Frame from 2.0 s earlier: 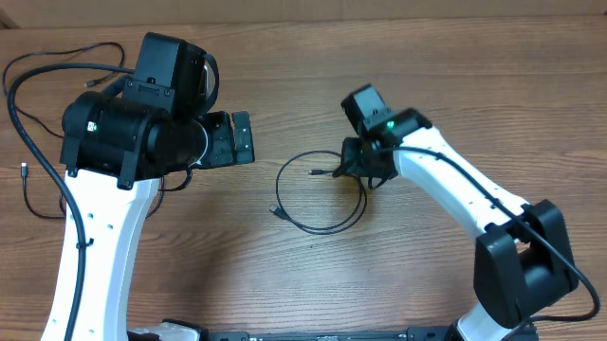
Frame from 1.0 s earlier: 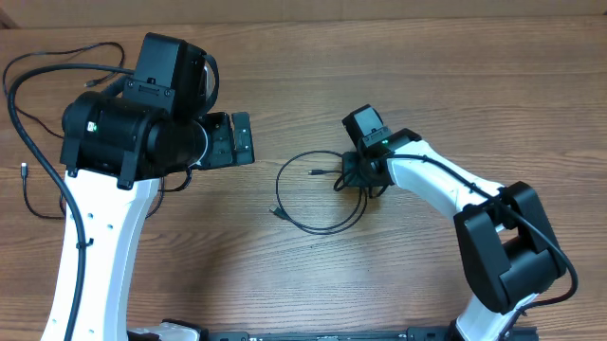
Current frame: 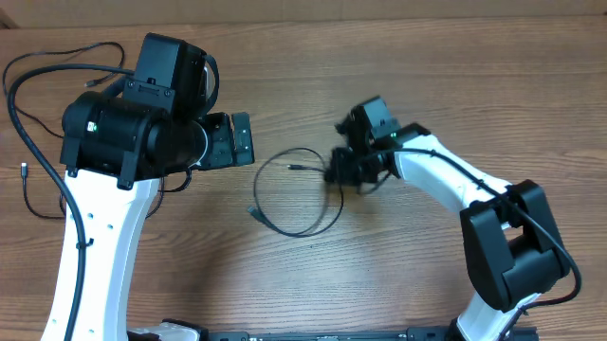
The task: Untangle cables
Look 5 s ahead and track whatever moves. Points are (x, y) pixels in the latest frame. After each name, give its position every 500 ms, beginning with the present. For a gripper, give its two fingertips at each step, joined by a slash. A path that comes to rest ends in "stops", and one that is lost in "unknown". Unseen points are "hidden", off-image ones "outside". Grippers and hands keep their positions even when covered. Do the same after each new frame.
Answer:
short black USB cable: (298, 194) (298, 197) (298, 197) (298, 197) (298, 197) (298, 197) (298, 197) (283, 201) (256, 207) (264, 201) (267, 199)
robot's left gripper: (189, 156)/(248, 146) (191, 148)/(249, 135) (197, 156)/(253, 141) (212, 165)/(265, 151) (212, 166)/(265, 152) (212, 167)/(265, 153) (212, 166)/(265, 153) (213, 164)/(266, 151) (216, 162)/(268, 149) (194, 158)/(238, 127) (229, 156)/(265, 118)
robot's right gripper: (324, 177)/(324, 177) (283, 164)/(283, 164) (323, 160)/(357, 161) (336, 162)/(349, 161) (330, 174)/(343, 172) (327, 163)/(343, 161) (329, 181)/(342, 179) (313, 188)/(313, 188) (267, 188)/(267, 188) (265, 178)/(265, 178) (261, 170)/(261, 170)

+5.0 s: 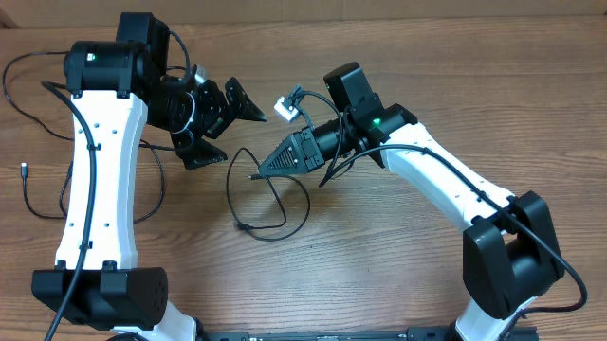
short black USB cable: (267, 199) (277, 204) (277, 204) (277, 204) (277, 204) (277, 204) (277, 204) (277, 204) (277, 204) (281, 205) (279, 189)
robot's left gripper: (229, 156)/(265, 118) (231, 156)/(262, 122) (174, 170)/(218, 139) (177, 200)/(225, 177) (188, 215)/(235, 193) (209, 220)/(244, 207) (210, 214)/(243, 203) (214, 218)/(239, 211) (220, 210)/(228, 207) (229, 211)/(229, 211) (234, 181)/(234, 181)
robot's right gripper: (262, 171)/(262, 171) (256, 154)/(256, 154) (301, 144)/(332, 155) (345, 131)/(382, 148) stops

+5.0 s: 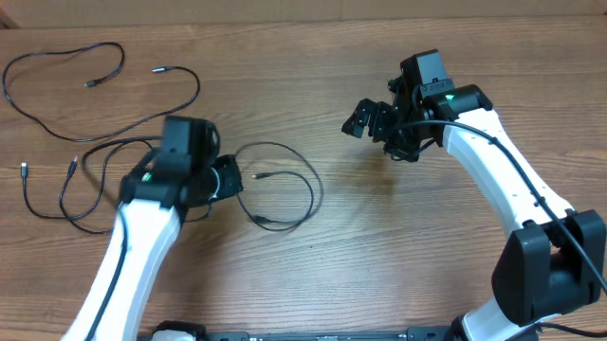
short black USB cable: (279, 188) (269, 174) (277, 175) (277, 177) (278, 178) (278, 179) (278, 181) (277, 184) (257, 188) (207, 197) (158, 206)
robot's left gripper: (233, 179)/(234, 179) (237, 159)/(237, 159) (253, 158)/(253, 158) (237, 154)/(238, 154) (247, 156)/(247, 156) (252, 158)/(252, 157) (249, 163)/(255, 153) (249, 166)/(259, 149) (257, 158)/(257, 158) (234, 165)/(234, 165) (145, 169)/(145, 169)
robot's right gripper: (346, 131)/(384, 148) (346, 131)/(384, 148) (337, 131)/(372, 149) (300, 162)/(322, 165) (267, 183)/(277, 168) (256, 190)/(258, 186) (257, 188)/(257, 188) (256, 187)/(256, 187) (256, 187)/(257, 187) (278, 166)/(299, 160) (349, 130)/(386, 132)

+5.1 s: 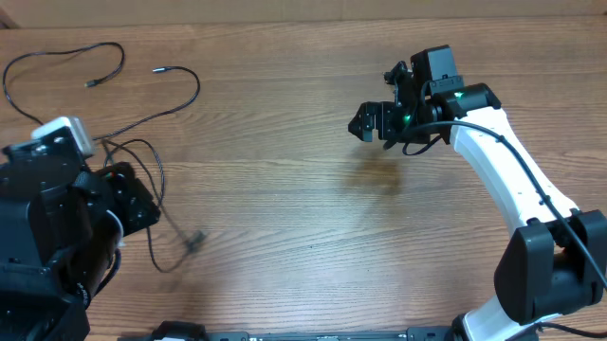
short black USB cable: (148, 208) (143, 204) (137, 200) (112, 223) (80, 258) (76, 259) (74, 259) (72, 257) (70, 252) stops
robot's left gripper: (130, 169)/(130, 169) (108, 169)/(108, 169) (105, 156)/(105, 156) (2, 218)/(2, 218) outside outside outside/(1, 254) outside/(0, 240) outside (26, 229)/(35, 212) (40, 207)/(40, 206)

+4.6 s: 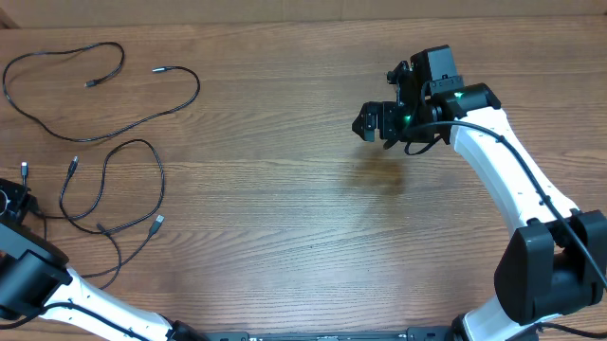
medium black cable with silver plugs: (98, 189) (98, 189) (98, 189) (100, 187) (100, 187) (101, 184) (103, 176) stops
robot's left gripper: (31, 226)/(38, 212) (38, 211)/(38, 211) (65, 222)/(65, 222) (57, 232)/(57, 232) (46, 251)/(46, 251) (81, 228)/(81, 228) (94, 220)/(94, 220) (67, 201)/(67, 200) (124, 144)/(124, 144) (166, 139)/(166, 139) (165, 154)/(172, 149)

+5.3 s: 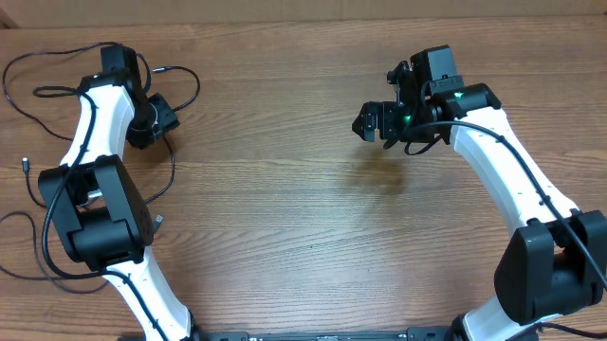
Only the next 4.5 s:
robot's left gripper: (156, 139)/(173, 127) (167, 150)/(177, 143) (169, 153)/(178, 148) (175, 160)/(175, 160) (164, 166)/(180, 155) (151, 145)/(190, 118) (137, 159)/(192, 140) (150, 250)/(210, 243) (149, 253)/(209, 246) (173, 240)/(227, 245)

